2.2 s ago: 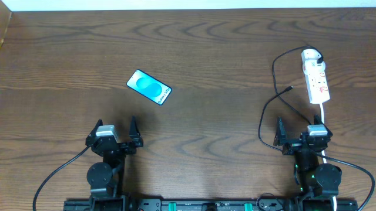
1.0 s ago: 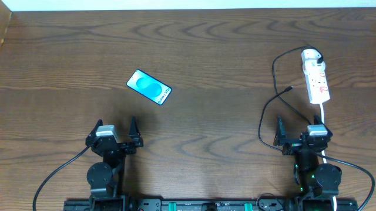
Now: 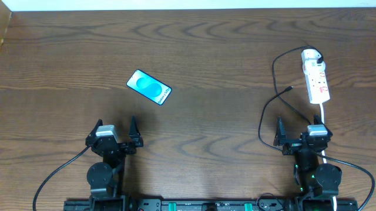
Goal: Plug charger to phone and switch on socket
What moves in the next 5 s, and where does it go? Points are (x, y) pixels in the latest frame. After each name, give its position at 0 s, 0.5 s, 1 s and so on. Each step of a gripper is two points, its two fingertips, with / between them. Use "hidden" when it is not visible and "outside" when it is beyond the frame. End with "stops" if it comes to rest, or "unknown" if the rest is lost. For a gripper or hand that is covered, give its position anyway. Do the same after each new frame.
left gripper: (100, 120)/(133, 116) (100, 119)/(134, 116) (93, 112)/(130, 111) (86, 97)/(125, 95) (91, 80)/(123, 75) (100, 73)/(129, 70) (102, 67)/(131, 66) (106, 63)/(134, 55) (113, 63)/(142, 41) (124, 81)/(152, 50) (131, 91)/(157, 59)

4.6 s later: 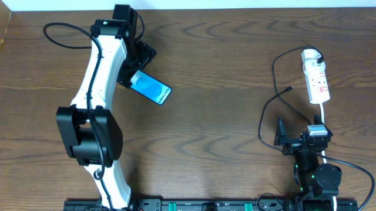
left gripper: (126, 86)/(154, 53) (133, 92)/(158, 61) (136, 94)/(159, 64) (139, 96)/(161, 66) (140, 97)/(162, 68) (139, 96)/(163, 69) (141, 96)/(162, 70) (142, 96)/(161, 72) (143, 97)/(160, 75) (142, 100)/(160, 80) (141, 100)/(161, 81)

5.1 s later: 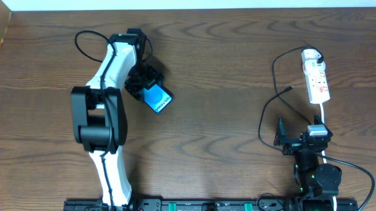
blue-screen smartphone: (150, 94) (144, 87) (139, 96) (150, 105) (175, 101) (193, 102) (208, 97) (204, 93) (200, 90) stops
left gripper: (140, 100)/(161, 81) (133, 95)/(155, 74) (124, 104)/(149, 83) (134, 113)/(160, 94) (161, 108)/(183, 89) (180, 109)/(199, 87) (201, 107)/(216, 87) (198, 104)/(212, 82) (196, 101)/(208, 79) stops
right gripper: (280, 117)/(317, 115) (280, 117)/(317, 115) (280, 117)/(317, 115) (280, 117)/(317, 115) (280, 117)/(317, 115) (280, 117)/(317, 115) (280, 117)/(317, 115) (279, 117)/(316, 115) (277, 117)/(313, 114) (274, 118)/(307, 114) (272, 118)/(301, 114)

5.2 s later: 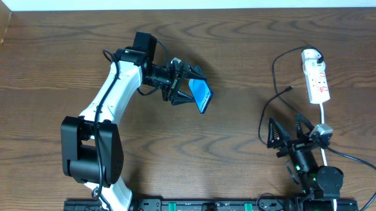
right gripper: (271, 118)/(298, 114) (275, 98)/(302, 98) (257, 80)/(280, 75) (236, 80)/(253, 77) (208, 88)/(222, 86) (197, 93)/(210, 91) (196, 91)/(208, 88) (197, 93)/(208, 89) (198, 94)/(208, 90) (199, 94)/(207, 92) (201, 93)/(207, 91)

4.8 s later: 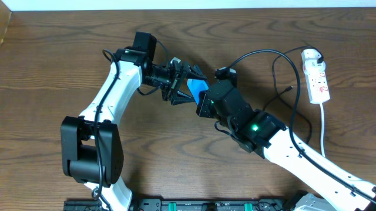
blue-screen smartphone: (199, 90) (200, 89) (214, 80) (211, 74) (208, 79) (205, 83) (202, 84) (199, 86) (198, 90) (201, 85) (196, 83)
left gripper: (194, 101)/(206, 79) (193, 97)/(206, 72) (156, 101)/(176, 80) (143, 130)/(144, 112) (153, 122)/(159, 102) (164, 114)/(174, 91) (169, 108)/(178, 92) (173, 103)/(181, 92) (174, 123)/(182, 117) (164, 113)/(171, 100) (165, 103)/(172, 86)
right gripper: (200, 94)/(206, 92) (201, 92)/(207, 90) (214, 84)/(220, 82) (212, 78)/(218, 78) (209, 82)/(215, 83) (207, 86)/(211, 87) (206, 88)/(210, 90) (205, 90)/(209, 93) (204, 94)/(208, 97) (207, 90)/(210, 94) (201, 89)/(205, 92)

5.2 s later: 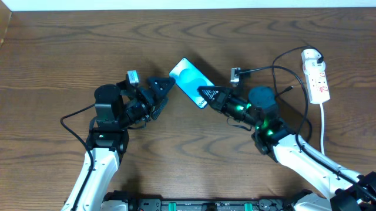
blue-screen smartphone: (193, 83) (182, 85) (177, 86) (175, 86) (174, 85) (174, 84) (175, 86) (175, 88) (173, 91) (175, 93) (175, 93)
left gripper: (167, 98)/(175, 80) (169, 95)/(173, 75) (167, 94)/(170, 73) (168, 91)/(171, 74) (171, 88)/(175, 77) (173, 86)/(177, 80) (175, 88)/(178, 83) (174, 91)/(178, 86) (171, 93)/(174, 88) (173, 94)/(177, 90) (174, 94)/(177, 90)
right gripper: (197, 88)/(201, 92) (187, 91)/(191, 94) (182, 92)/(186, 96) (180, 92)/(184, 96) (180, 92)/(183, 95) (179, 92)/(182, 95) (176, 97)/(181, 101) (182, 104)/(190, 112) (202, 102)/(212, 117) (227, 95)/(233, 105) (256, 98)/(270, 85)

